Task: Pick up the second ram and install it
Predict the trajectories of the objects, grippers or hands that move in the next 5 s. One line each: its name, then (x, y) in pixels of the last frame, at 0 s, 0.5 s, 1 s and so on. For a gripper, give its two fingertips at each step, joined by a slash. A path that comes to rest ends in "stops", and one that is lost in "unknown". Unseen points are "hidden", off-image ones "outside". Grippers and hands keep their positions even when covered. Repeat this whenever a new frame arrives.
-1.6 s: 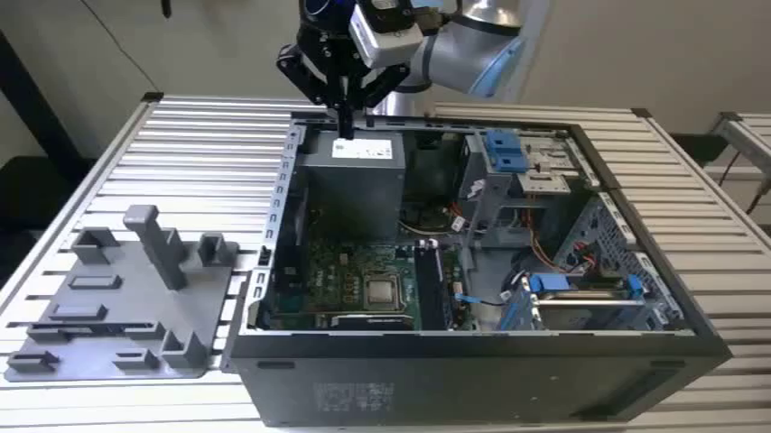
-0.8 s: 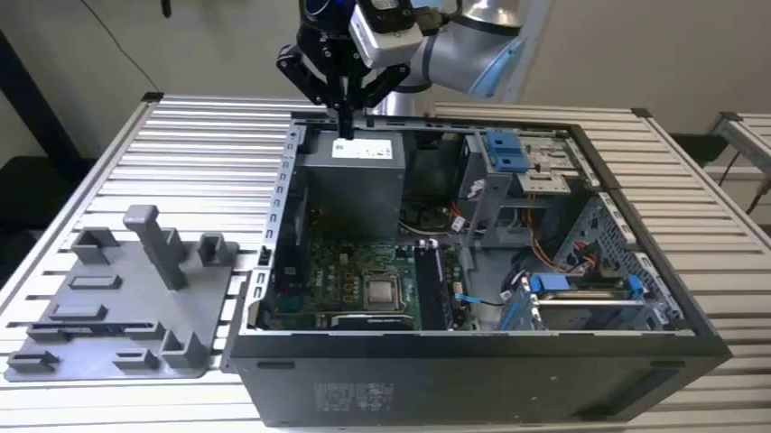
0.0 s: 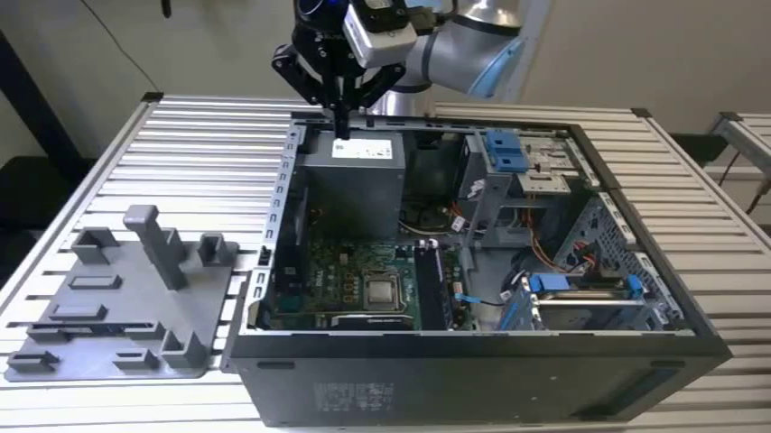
gripper: (342, 133)/(341, 133) (337, 133)/(336, 133) (330, 133)/(330, 133) (325, 133)/(324, 133) (319, 133)/(319, 133) (313, 133)/(313, 133) (307, 133)/(306, 133) (298, 134)/(297, 134) (288, 134)/(287, 134) (275, 134)/(275, 134) (262, 134)/(261, 134)

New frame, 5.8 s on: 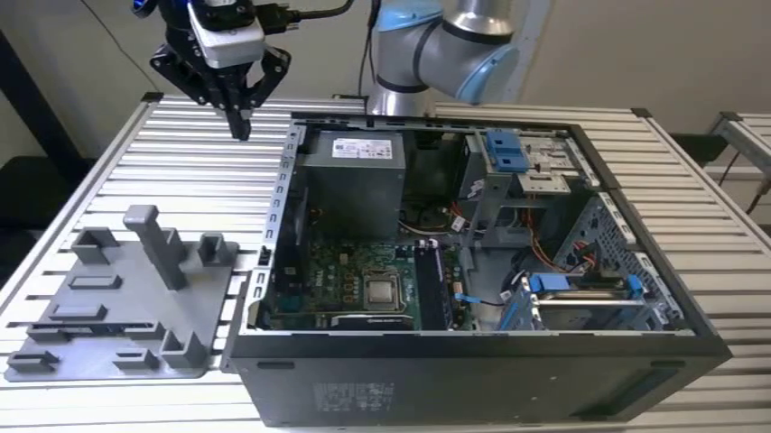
gripper: (241, 135)/(240, 135) (230, 135)/(230, 135) (221, 135)/(221, 135) (213, 135)/(213, 135) (207, 135)/(207, 135) (199, 135)/(199, 135) (193, 135)/(192, 135) (182, 135)/(182, 135) (168, 135)/(167, 135) (156, 135)/(155, 135) (144, 135)/(143, 135)

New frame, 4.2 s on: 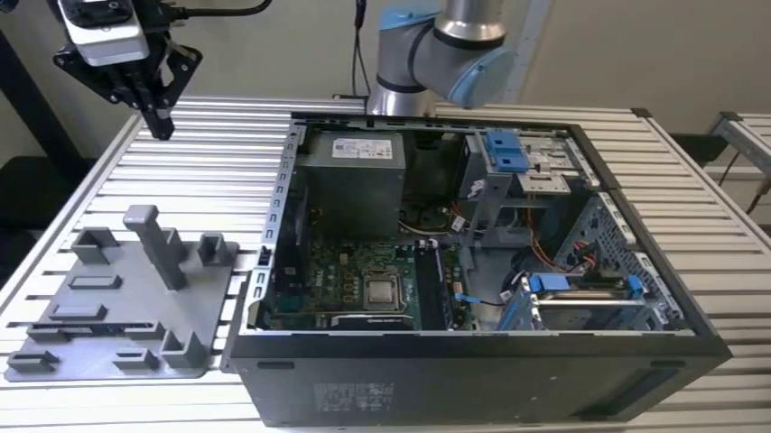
gripper: (163, 135)/(162, 135) (152, 135)/(151, 135) (138, 136)/(137, 136) (122, 136)/(122, 136) (107, 137)/(106, 137) (92, 137)/(91, 137) (79, 138)/(79, 138) (74, 138)/(73, 138) (74, 138)/(73, 138) (71, 143)/(70, 143) (65, 153)/(64, 153)

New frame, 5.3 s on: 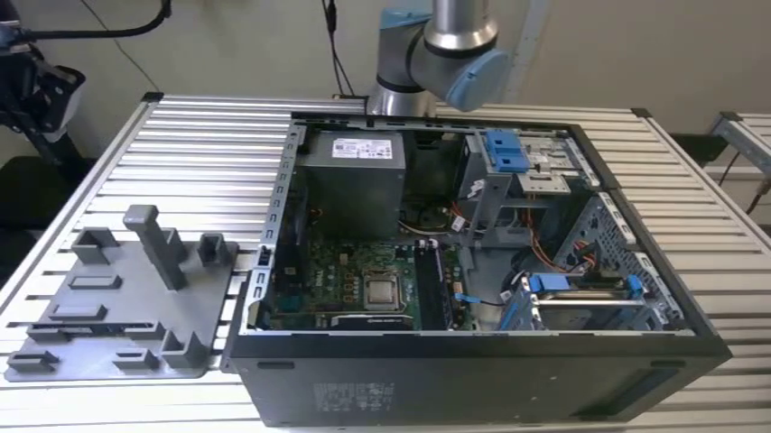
gripper: (61, 159)/(60, 159) (54, 170)/(54, 170) (47, 182)/(46, 182) (38, 195)/(37, 195) (29, 209)/(28, 209) (25, 215)/(24, 215) stops

